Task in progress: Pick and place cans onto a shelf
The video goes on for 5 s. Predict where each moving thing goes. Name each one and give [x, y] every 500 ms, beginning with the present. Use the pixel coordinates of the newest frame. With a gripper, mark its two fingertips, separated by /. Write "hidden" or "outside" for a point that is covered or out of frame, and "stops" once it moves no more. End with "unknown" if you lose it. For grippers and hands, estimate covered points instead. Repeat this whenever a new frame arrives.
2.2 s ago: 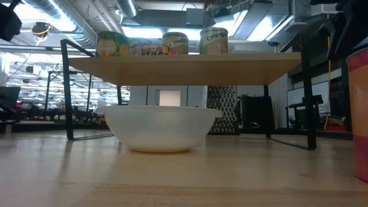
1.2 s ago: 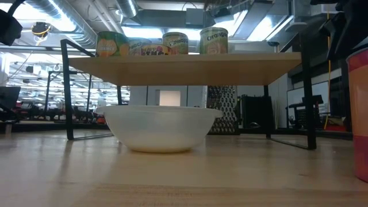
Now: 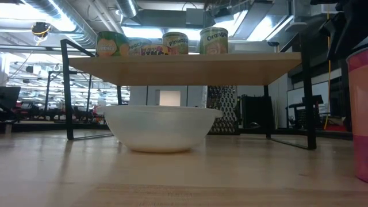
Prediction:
green and white oranges can: hidden [109, 1] [165, 20] [196, 33] [202, 37] [203, 38] [206, 41] [205, 42] [202, 43] [199, 45] [199, 45]
robot's left gripper: outside outside outside [194, 18]/[194, 18] [195, 24]/[195, 24] [195, 25]/[195, 24] [200, 34]/[200, 33] [197, 31]/[196, 30] [195, 31]/[195, 30] [195, 31]/[195, 29] [198, 31]/[197, 27]

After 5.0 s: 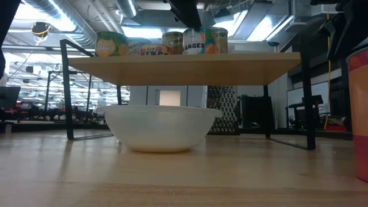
robot's left gripper: [198, 31]/[197, 27] [200, 29]/[199, 24] outside outside outside outside outside outside outside outside outside
robot's right gripper: [344, 53]/[336, 58] [355, 53]/[345, 58] [366, 52]/[354, 58] outside outside outside outside outside outside outside outside

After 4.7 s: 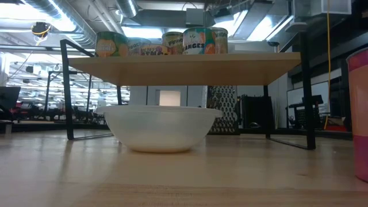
blue cherries can: hidden [366, 24] [318, 18] [269, 12] [251, 20] [251, 35] [249, 43] stops
robot's right gripper: outside outside outside outside outside [260, 13]/[260, 13] [256, 25]/[256, 25] stops

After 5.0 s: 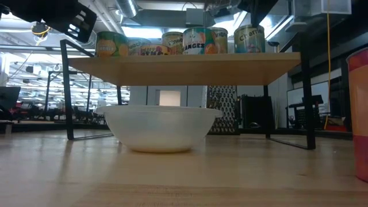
large mixed fruit can: [362, 115] [362, 115] [362, 115] [362, 115] [362, 115] [362, 115] [362, 115] [362, 115] [363, 113] [363, 112] [363, 92]
robot's right gripper: [257, 25]/[256, 26] [256, 25]/[255, 26] [257, 25]/[256, 25] [258, 23]/[254, 27] outside/[249, 1] outside outside outside outside outside outside

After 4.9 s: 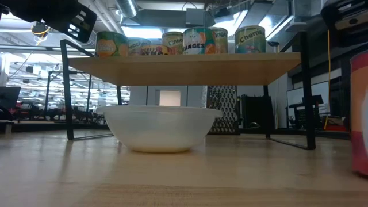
large mixed fruit can: [363, 113] [359, 9] hidden [253, 10] [250, 29] stops
robot's right gripper: outside outside outside outside [250, 6]/[250, 7] [251, 3]/[250, 3] [252, 2]/[250, 5] [253, 1]/[250, 4] outside outside outside/[324, 3]

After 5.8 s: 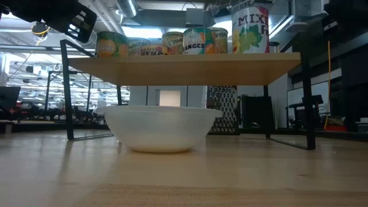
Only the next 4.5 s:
robot's right gripper: outside/[331, 1] [326, 12]/[321, 15] [310, 21]/[307, 24] [299, 33]/[297, 35] [300, 40]/[298, 42] stops

